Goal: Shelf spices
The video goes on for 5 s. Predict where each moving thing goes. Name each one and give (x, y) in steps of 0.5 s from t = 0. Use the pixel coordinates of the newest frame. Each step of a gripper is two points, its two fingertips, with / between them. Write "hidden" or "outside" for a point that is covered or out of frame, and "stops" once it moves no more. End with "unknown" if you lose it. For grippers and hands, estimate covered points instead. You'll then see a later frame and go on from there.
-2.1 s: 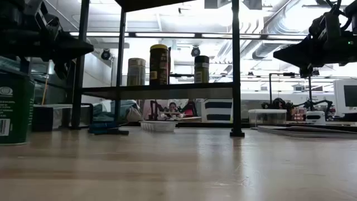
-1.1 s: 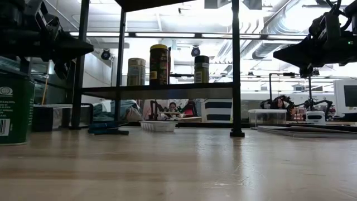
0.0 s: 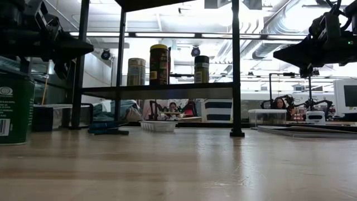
black metal shelf rack: (158, 64) (158, 64) (158, 64) (158, 64) (158, 64) (158, 64) (158, 64) (164, 65) stops
yellow-lidded seasoning can: (159, 65) (159, 65) (159, 65) (159, 65) (159, 65) (159, 65) (159, 65) (167, 67) (170, 68) stops
robot's left gripper: (95, 46)/(95, 45) (95, 46)/(95, 45) (95, 22)/(95, 21) outside outside outside (91, 18)/(91, 18) (94, 34)/(94, 34) (102, 21)/(102, 21) (77, 27)/(77, 27) (71, 24)/(71, 24)
robot's right gripper: (273, 56)/(273, 56) (273, 56)/(273, 56) (273, 56)/(273, 56) (273, 56)/(273, 56) (278, 26)/(278, 26) (258, 14)/(258, 14) (231, 33)/(231, 33) (239, 42)/(239, 42) (246, 38)/(246, 38) (255, 40)/(255, 40) (254, 36)/(254, 36)

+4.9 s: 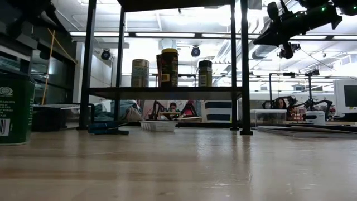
black metal shelf rack: (167, 65) (167, 65) (167, 65) (167, 65) (176, 64) (176, 63) (175, 62) (174, 61) stops
yellow-lidded seasoning can: (170, 68) (170, 68) (170, 68) (170, 68) (183, 65) (184, 65) (181, 63) (177, 61) (179, 59) stops
gold spice canister: (140, 74) (140, 74) (140, 74) (141, 74) (143, 70) (143, 70) (142, 69) (140, 67) (139, 66) stops
orange spice pouch: (166, 69) (166, 69) (166, 69) (166, 69) (173, 67) (173, 66) (172, 65) (170, 63) stops
black-lidded herb jar: (205, 74) (205, 74) (205, 74) (205, 74) (213, 73) (213, 73) (213, 72) (213, 69) stops
robot's left gripper: (70, 26)/(70, 26) (84, 11)/(84, 11) (89, 5)/(89, 5) (105, 6)/(105, 6) outside outside outside (102, 3)/(102, 3) outside (71, 20)/(71, 20) (58, 6)/(58, 6)
robot's right gripper: (255, 39)/(255, 39) (252, 28)/(252, 28) (253, 23)/(253, 23) (254, 14)/(254, 14) (273, 0)/(273, 0) (266, 8)/(266, 8) outside outside outside outside (272, 1)/(272, 1)

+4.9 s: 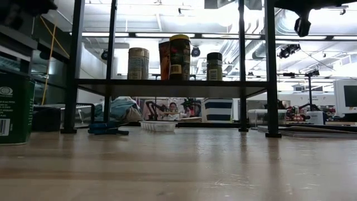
black metal shelf rack: (174, 59) (174, 59) (174, 59) (169, 61) (160, 63) stops
yellow-lidded seasoning can: (180, 58) (180, 58) (180, 58) (171, 60) (160, 64) (160, 64) (160, 64) (160, 64) (162, 64) (170, 64) (175, 64)
orange spice pouch: (170, 60) (170, 60) (170, 60) (166, 63) (163, 66) stops
black-lidded herb jar: (214, 68) (214, 68) (214, 68) (210, 68) (204, 69) stops
robot's left gripper: (59, 7)/(59, 7) outside outside (88, 17)/(88, 17) (87, 18)/(87, 18) (113, 18)/(113, 18) (136, 29)/(143, 21) (143, 38)/(153, 32) (157, 48)/(166, 43) (166, 47)/(174, 43) (170, 47)/(177, 43)

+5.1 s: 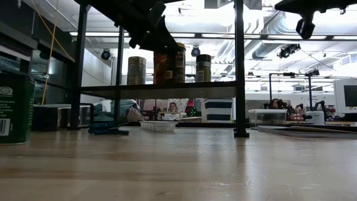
yellow-lidded seasoning can: (176, 64) (176, 63) (177, 63) (179, 63) (185, 62) (187, 61) (185, 58) (184, 58) (176, 55) (97, 14) (59, 64)
robot's left gripper: (170, 47)/(177, 43) (171, 44)/(179, 41) (171, 44)/(178, 42) (173, 44)/(179, 41) (177, 45)/(182, 42) (182, 49)/(188, 45) (184, 47)/(190, 42) (191, 53)/(199, 47) (182, 45)/(187, 40) (116, 18)/(116, 1) (79, 60)/(85, 53)
robot's right gripper: (274, 7)/(274, 7) (246, 33)/(246, 33) (220, 53)/(220, 53) (200, 56)/(200, 56) (196, 57)/(196, 57) (196, 52)/(196, 52) (196, 52)/(196, 52) (196, 50)/(196, 50) (197, 46)/(197, 46) (209, 23)/(209, 23) outside

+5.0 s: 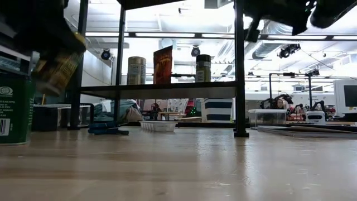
yellow-lidded seasoning can: (59, 64) (45, 90) (40, 100) (50, 108) (64, 124) (65, 124) (64, 124) (86, 80) (109, 36) hidden hidden
robot's left gripper: (79, 60)/(85, 53) (64, 83)/(73, 75) (54, 96)/(71, 77) (32, 98)/(53, 70) (24, 93)/(33, 68) (68, 95)/(52, 79) (76, 117)/(55, 109) (64, 128)/(48, 132) (99, 40)/(103, 32) outside outside
robot's right gripper: outside outside outside outside outside outside (254, 6)/(254, 6) outside outside outside outside

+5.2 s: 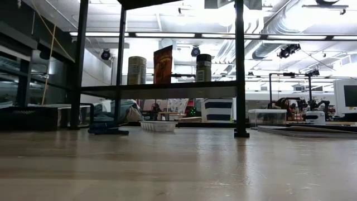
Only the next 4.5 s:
yellow-lidded seasoning can: hidden hidden hidden hidden (172, 6) (144, 51) (117, 96) (123, 95) (119, 93) (119, 93)
robot's right gripper: outside outside outside outside outside/(155, 17) (95, 77)/(118, 86) (99, 70)/(119, 78) (95, 54)/(115, 70) (84, 23)/(105, 48) outside/(127, 8)

